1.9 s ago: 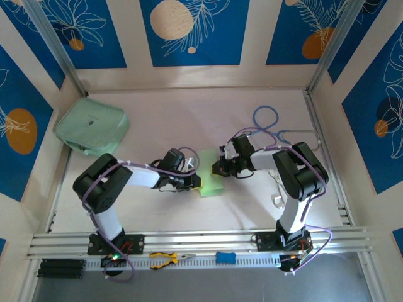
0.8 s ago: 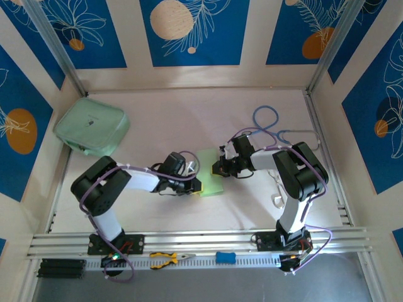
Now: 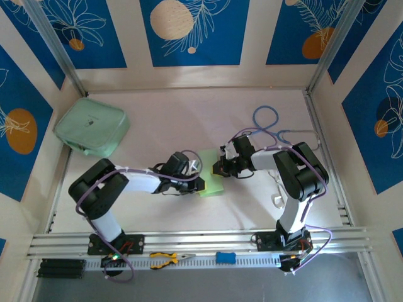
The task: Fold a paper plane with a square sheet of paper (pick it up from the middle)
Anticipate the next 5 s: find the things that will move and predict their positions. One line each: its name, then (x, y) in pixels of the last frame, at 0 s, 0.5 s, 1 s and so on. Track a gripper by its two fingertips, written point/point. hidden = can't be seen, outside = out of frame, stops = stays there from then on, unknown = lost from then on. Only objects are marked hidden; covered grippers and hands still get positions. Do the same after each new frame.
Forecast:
robot's left gripper: (205, 188)/(206, 188) (203, 195)/(203, 195) (199, 197)/(199, 197) (202, 166)/(202, 166) (201, 170)/(201, 170) (202, 166)/(202, 166) (200, 164)/(200, 164) (201, 160)/(201, 160) (199, 160)/(199, 159) (195, 156)/(195, 156) (193, 155)/(194, 155)

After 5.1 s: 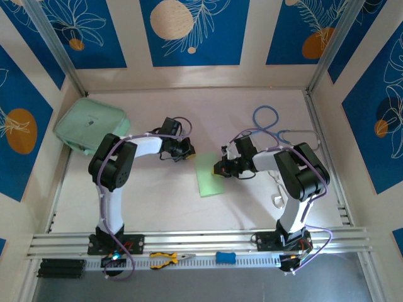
robot's left gripper: (193, 154)/(193, 154) (186, 148)/(187, 148) (195, 152)/(197, 151) (200, 161)/(202, 161) (200, 163)/(202, 162) (200, 162)/(202, 162) (200, 162)/(201, 162) (200, 162)/(202, 162) (200, 162)/(202, 162) (201, 163)/(203, 162) (200, 161)/(205, 159)
robot's right gripper: (213, 173)/(214, 173) (213, 174)/(214, 174) (212, 167)/(217, 169) (220, 182)/(225, 185) (218, 185)/(225, 190) (219, 188)/(226, 193) (220, 191)/(227, 195) (217, 189)/(223, 193) (215, 182)/(221, 187) (215, 180)/(218, 183) (217, 178)/(217, 178)

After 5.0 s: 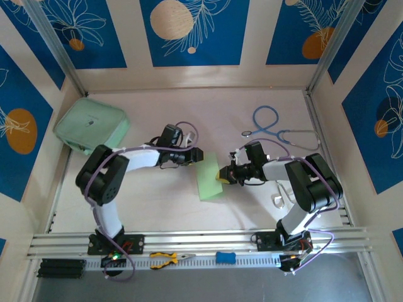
robot's left gripper: (200, 161)/(205, 159) (184, 168)/(191, 168) (178, 171)/(185, 171) (181, 171)/(188, 171) (182, 172)/(189, 174) (194, 180)/(201, 184) (197, 177)/(203, 184) (202, 183)/(208, 194) (207, 191)/(213, 204) (210, 187)/(217, 199) (213, 184)/(217, 193)

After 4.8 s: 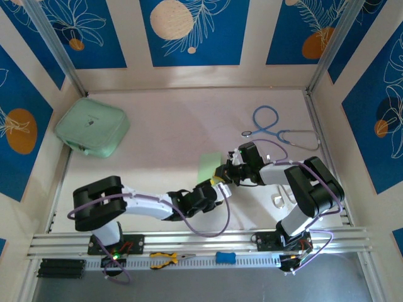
light green paper sheet: (209, 176) (209, 175) (211, 178) (212, 180) (212, 180) (212, 180) (211, 180) (211, 181) stops
robot's left gripper: (213, 184)/(219, 195) (213, 187)/(215, 190) (216, 190)/(216, 191) (216, 187)/(216, 187) (213, 190)/(213, 190) (211, 188)/(212, 188) (212, 187)/(212, 188) (213, 188)/(214, 188) stops
robot's right gripper: (214, 175)/(214, 176) (214, 175)/(215, 176) (221, 170)/(228, 175) (231, 182)/(236, 186) (226, 194)/(227, 194) (220, 196)/(220, 197) (216, 197)/(216, 197) (221, 196)/(221, 196) stops

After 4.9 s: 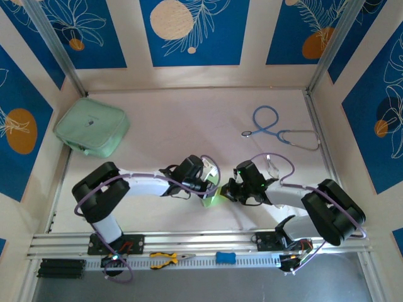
robot's left gripper: (216, 191)/(216, 191) (213, 189)/(213, 189) (209, 188)/(209, 189) (208, 187)/(208, 187) (206, 190)/(206, 190) (206, 188)/(206, 189) stops

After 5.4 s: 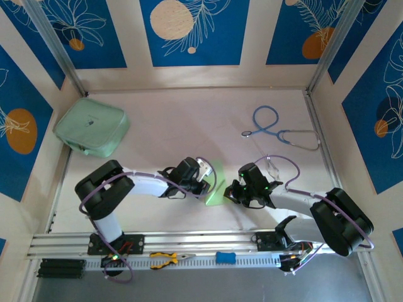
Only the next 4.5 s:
robot's right gripper: (226, 195)/(226, 195) (226, 195)/(226, 195) (226, 195)/(226, 195) (225, 190)/(226, 191) (217, 189)/(217, 189) (218, 188)/(218, 189) (224, 193)/(225, 194) (216, 188)/(217, 188) (214, 187)/(214, 187) (217, 191)/(217, 191)

